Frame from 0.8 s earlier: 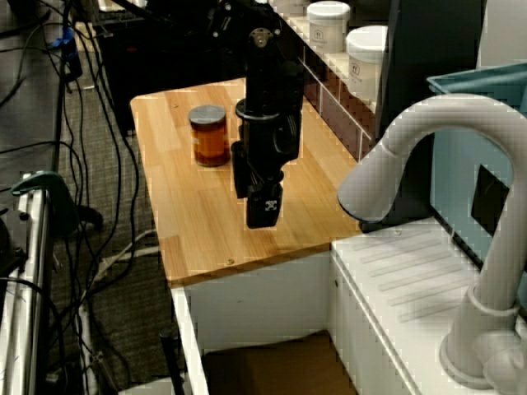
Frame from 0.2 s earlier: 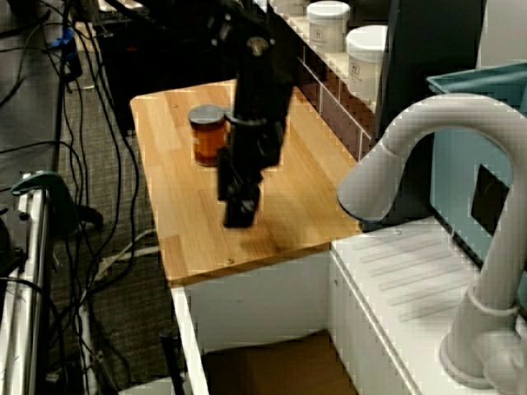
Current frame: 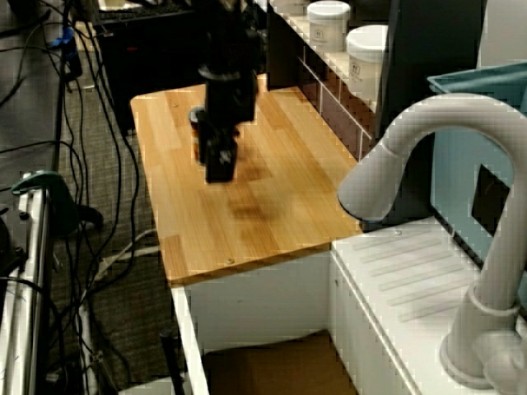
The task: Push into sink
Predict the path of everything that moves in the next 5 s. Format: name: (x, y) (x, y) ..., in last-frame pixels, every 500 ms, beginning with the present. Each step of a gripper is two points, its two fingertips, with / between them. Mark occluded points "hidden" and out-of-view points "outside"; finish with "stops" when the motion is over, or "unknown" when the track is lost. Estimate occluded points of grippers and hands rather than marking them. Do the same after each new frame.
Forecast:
orange jar with gray lid: (210, 136) (210, 136) (210, 136) (210, 136) (210, 136) (210, 136) (210, 136) (210, 136) (210, 137) (220, 155) (236, 185)
black robot gripper: (220, 182)/(217, 176) (194, 122)/(193, 117) (195, 112)/(193, 108) (196, 103)/(194, 99) (189, 114)/(187, 110) (203, 97)/(202, 93) (217, 93)/(215, 88) (207, 112)/(205, 107) (195, 125)/(192, 121) (200, 150)/(198, 145) (206, 189)/(204, 183)

